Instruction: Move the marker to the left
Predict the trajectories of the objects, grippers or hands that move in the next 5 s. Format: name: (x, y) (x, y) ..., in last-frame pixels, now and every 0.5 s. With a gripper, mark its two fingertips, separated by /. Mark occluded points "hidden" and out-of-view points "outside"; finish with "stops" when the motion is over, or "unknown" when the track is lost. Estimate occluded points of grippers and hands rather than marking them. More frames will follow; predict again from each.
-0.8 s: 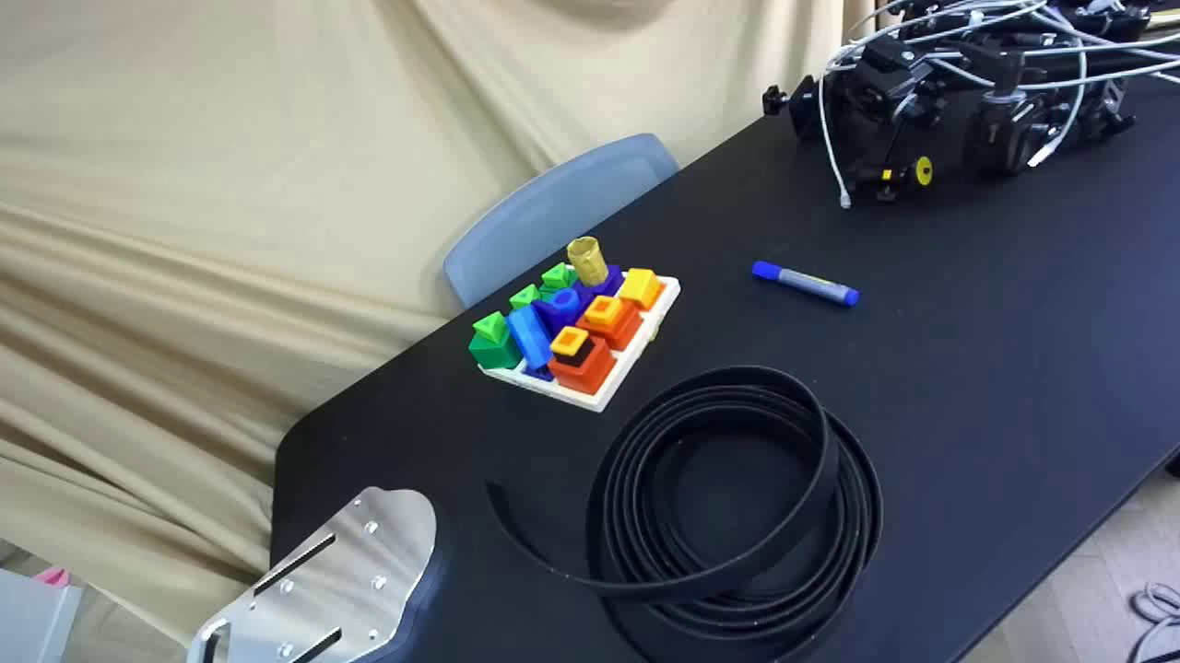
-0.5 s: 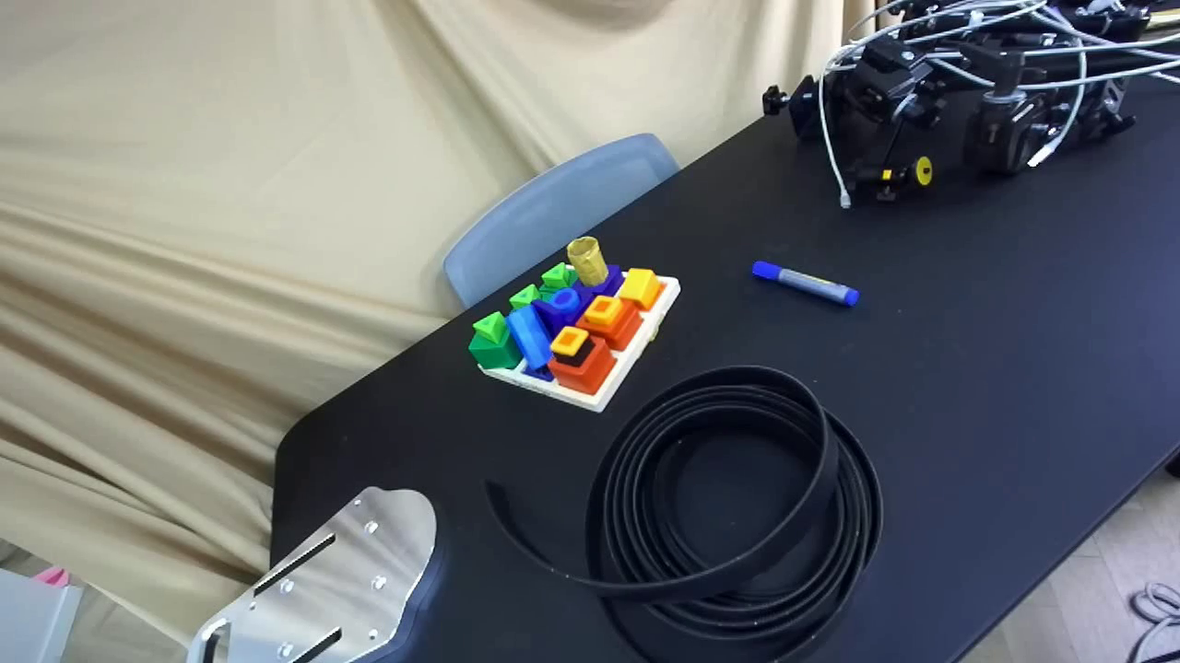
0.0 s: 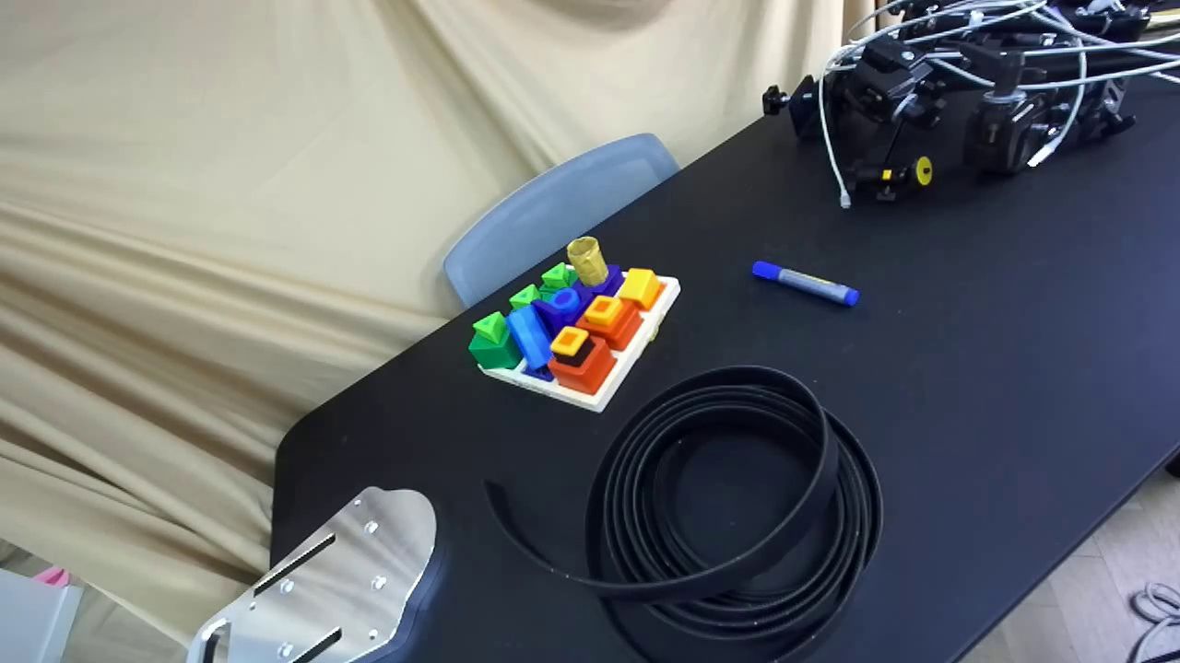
gripper: outside outside outside outside outside/(889, 19) (910, 11)/(875, 62) (851, 109)/(806, 161) (796, 195)/(743, 242) (809, 230)/(753, 274) (810, 265)/(765, 296) (820, 281)/(805, 292)

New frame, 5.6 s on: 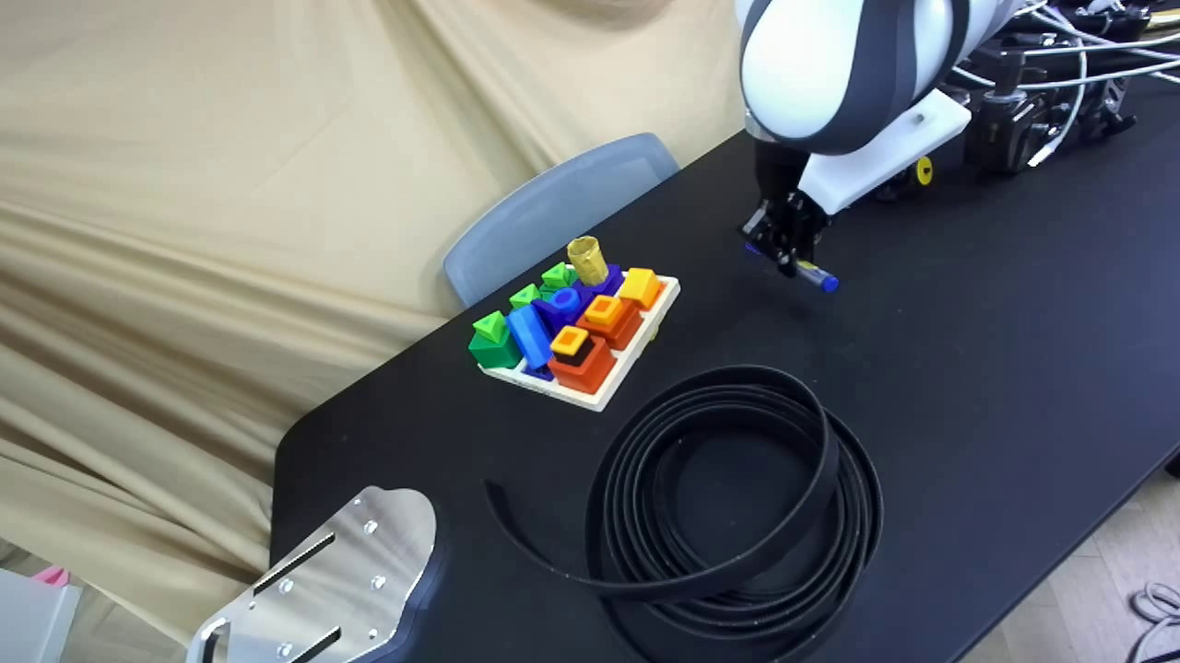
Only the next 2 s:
blue and grey marker: (791, 265) (741, 285) (737, 331) (760, 350) (769, 352)
gripper: (801, 263)/(787, 272) (748, 284)/(735, 293) (748, 329)/(735, 340) (773, 348)/(758, 361) (792, 331)/(748, 367)

